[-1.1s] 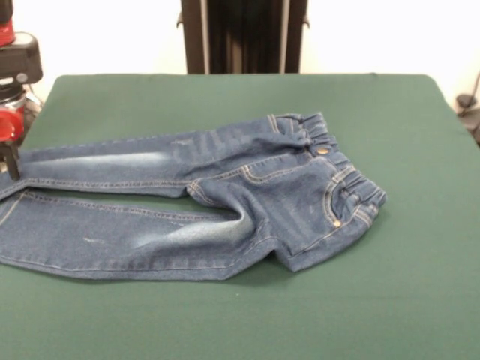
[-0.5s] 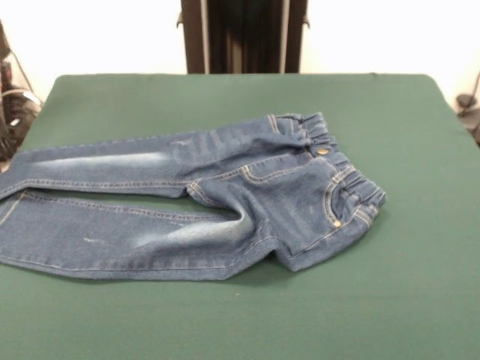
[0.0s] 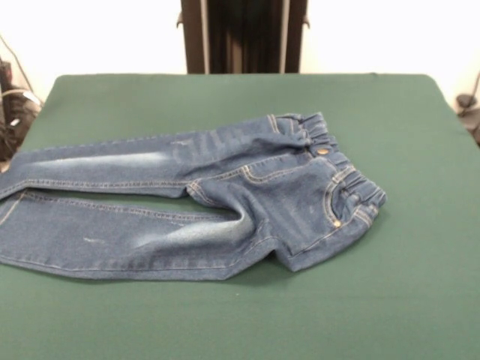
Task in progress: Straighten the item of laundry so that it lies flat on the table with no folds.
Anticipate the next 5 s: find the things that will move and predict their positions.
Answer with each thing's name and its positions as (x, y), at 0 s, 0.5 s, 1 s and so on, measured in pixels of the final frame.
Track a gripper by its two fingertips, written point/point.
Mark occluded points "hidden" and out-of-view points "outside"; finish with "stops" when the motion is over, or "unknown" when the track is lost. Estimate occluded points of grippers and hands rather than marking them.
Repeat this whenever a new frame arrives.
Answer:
robot gripper: outside outside outside outside outside outside (32, 178)/(24, 156) (64, 184)/(53, 162) (59, 188)/(47, 166) (49, 205)/(39, 184) (38, 210)/(34, 197)

